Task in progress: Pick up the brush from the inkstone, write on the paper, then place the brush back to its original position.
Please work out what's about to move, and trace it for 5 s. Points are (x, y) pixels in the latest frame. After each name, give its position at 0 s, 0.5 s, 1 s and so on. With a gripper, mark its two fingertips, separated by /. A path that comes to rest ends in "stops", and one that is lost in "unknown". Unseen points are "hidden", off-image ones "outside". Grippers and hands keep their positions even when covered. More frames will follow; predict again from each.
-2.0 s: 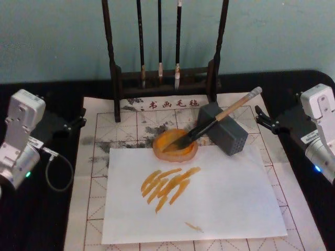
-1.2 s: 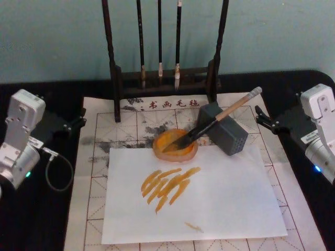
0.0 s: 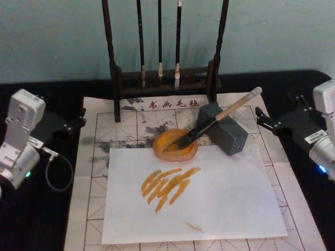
robot's right gripper: (258, 108)/(288, 93) (254, 109)/(279, 103) (250, 100)/(270, 101) (242, 101)/(258, 104) (243, 101)/(259, 104) (246, 98)/(261, 103) (250, 96)/(260, 106) (245, 94)/(254, 104) (242, 92)/(250, 103) stops

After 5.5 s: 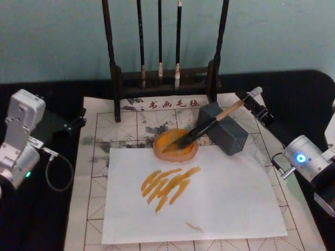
large calligraphy brush with wooden handle: (209, 122) (209, 122) (209, 122) (209, 122) (211, 121) (215, 118) (221, 119) (218, 131) (215, 144) (213, 157) (210, 165)
robot's right gripper: (241, 91)/(249, 102) (242, 93)/(247, 99) (244, 96)/(246, 98) (244, 96)/(246, 98) (246, 95)/(247, 97) (251, 90)/(252, 92) (258, 90)/(259, 92) (255, 98)/(256, 100) (249, 106)/(249, 107) (242, 117)/(243, 117) (238, 123)/(238, 123)

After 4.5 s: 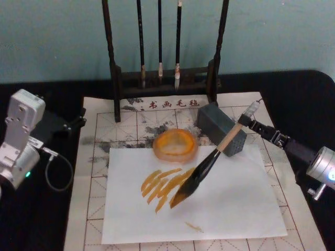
large calligraphy brush with wooden handle: (213, 157) (210, 165) (208, 163) (207, 164) (206, 165) (210, 161) (213, 156) (217, 150) (221, 142) (223, 137) (223, 135)
robot's right gripper: (242, 117)/(243, 117) (238, 123)/(238, 123) (236, 122)/(236, 122) (234, 123)/(235, 123) (233, 125)/(234, 125) (235, 123)/(236, 123) (240, 119)/(241, 119) (245, 113)/(247, 114) (250, 108)/(252, 109) (256, 98)/(257, 99) (255, 98)/(256, 100)

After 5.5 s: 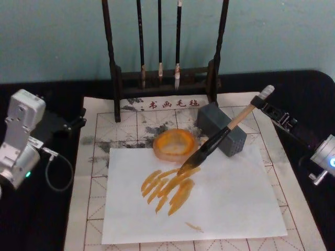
large calligraphy brush with wooden handle: (222, 133) (222, 127) (220, 119) (215, 116) (211, 116) (210, 118) (209, 119) stops
robot's right gripper: (255, 98)/(256, 99) (257, 94)/(258, 96) (255, 89)/(256, 91) (249, 86)/(250, 87) (245, 87)/(247, 89) (243, 90)/(245, 92) (243, 92)/(244, 94) (243, 94)/(245, 96) (243, 94)/(245, 96) (241, 93)/(245, 96) (239, 90)/(247, 98)

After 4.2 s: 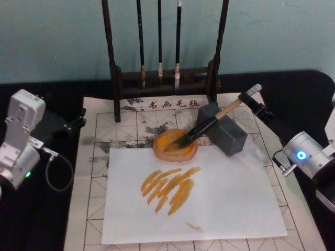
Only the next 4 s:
robot's right gripper: (243, 94)/(245, 96) (240, 91)/(246, 97) (238, 89)/(248, 99) (239, 89)/(249, 99) (245, 89)/(259, 95) (246, 108)/(268, 101) (245, 117)/(269, 108) stops

